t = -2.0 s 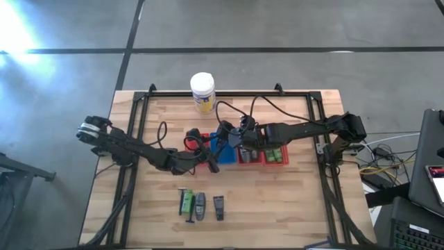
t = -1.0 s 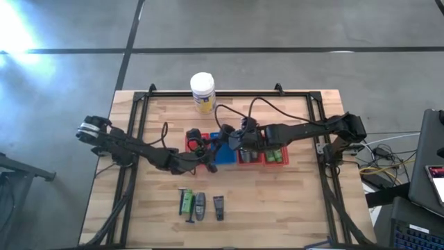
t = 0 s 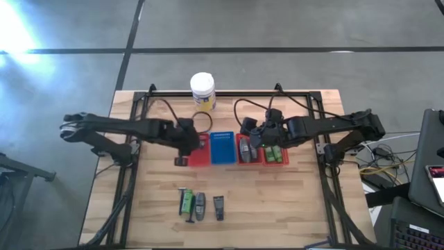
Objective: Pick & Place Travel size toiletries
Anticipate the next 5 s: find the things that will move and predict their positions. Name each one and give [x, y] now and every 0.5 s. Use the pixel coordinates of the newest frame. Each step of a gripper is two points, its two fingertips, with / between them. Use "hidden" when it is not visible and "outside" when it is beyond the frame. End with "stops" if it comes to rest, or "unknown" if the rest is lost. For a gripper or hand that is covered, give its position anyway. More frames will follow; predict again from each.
robot's left gripper: [197, 142]/[196, 148] [195, 144]/[192, 148] [197, 147]/[193, 151] [202, 142]/[197, 147] [201, 138]/[197, 143] [200, 129]/[196, 136] [208, 168]/[201, 175] [216, 194]/[208, 200] [224, 207]/[216, 212] [228, 208]/[220, 213] [228, 204]/[220, 210]
robot's right gripper: [248, 125]/[259, 128] [248, 126]/[258, 128] [247, 127]/[258, 130] [246, 128]/[258, 130] [247, 129]/[258, 130] [247, 129]/[258, 131] [247, 133]/[260, 132] [261, 124]/[269, 121] [259, 149]/[261, 143] [283, 144]/[282, 141] [286, 151]/[284, 149]

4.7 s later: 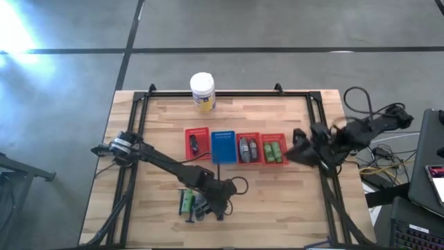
robot's left gripper: [228, 207]/[219, 213] [229, 202]/[221, 208] [229, 201]/[221, 207] stops
robot's right gripper: [289, 159]/[286, 156] [293, 134]/[292, 132] [312, 101]/[314, 101] [324, 98]/[327, 99] [288, 122]/[289, 119] [280, 135]/[281, 130] [280, 142]/[279, 136] [284, 153]/[281, 147] [283, 153]/[281, 148] [282, 152]/[281, 148] [282, 155]/[282, 153]

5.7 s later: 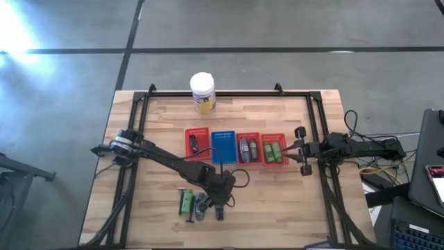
dark gray tube with black cap: [219, 208] [219, 208] [219, 208] [219, 208] [219, 208] [219, 208] hidden hidden hidden hidden [220, 145]
robot's left gripper: [228, 198]/[221, 204] [228, 197]/[221, 204] [228, 197]/[221, 204] [228, 197]/[221, 204] [227, 197]/[221, 204] [225, 207]/[215, 212] [229, 211]/[218, 217] [227, 216]/[217, 221] [224, 216]/[219, 218] [235, 184]/[231, 187] [230, 134]/[230, 139]

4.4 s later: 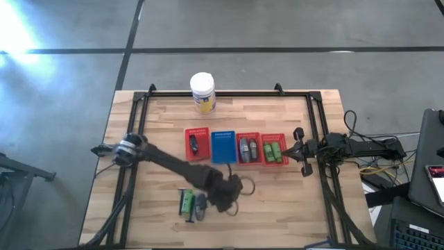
dark gray tube with black cap: hidden [223, 148] [210, 132] [197, 141] stops
robot's left gripper: [229, 197]/[225, 200] [236, 137]/[235, 143] [220, 123]/[224, 126] [200, 127]/[204, 127] [197, 132]/[204, 132] [192, 152]/[197, 158] [191, 168]/[196, 175] [190, 172]/[195, 179] [190, 175]/[193, 183] [181, 184]/[186, 190] [178, 192]/[184, 197]

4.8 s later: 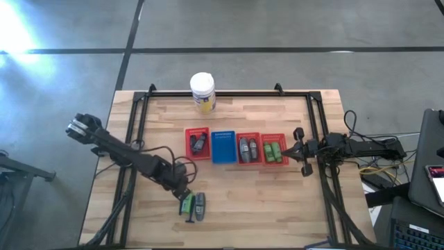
razor with gray head: [182, 200] [181, 200] [180, 200] [176, 197] hidden hidden hidden hidden [219, 149] stops
robot's left gripper: [179, 188]/[185, 194] [179, 198]/[185, 202] [180, 197]/[186, 201] [178, 193]/[181, 195] [183, 185]/[184, 185] [207, 150]/[207, 150] [230, 141]/[230, 141] [226, 141]/[228, 141] [222, 145]/[227, 147] [196, 147]/[200, 150] [194, 178]/[199, 180]

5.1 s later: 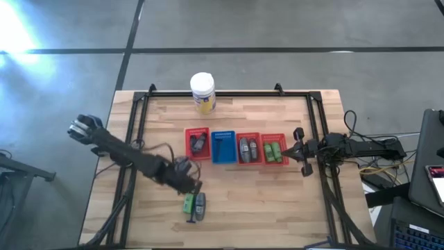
gray bottle: [201, 206] [201, 206] [201, 206] [201, 206] [204, 206] [209, 206] stops
robot's left gripper: [193, 185]/[197, 187] [195, 208]/[200, 210] [193, 209]/[202, 213] [195, 204]/[201, 207] [201, 206]/[207, 209] [200, 210]/[206, 213] [208, 211]/[213, 215] [195, 205]/[200, 209] [196, 209]/[201, 213] [194, 209]/[199, 214] [195, 209]/[196, 210]

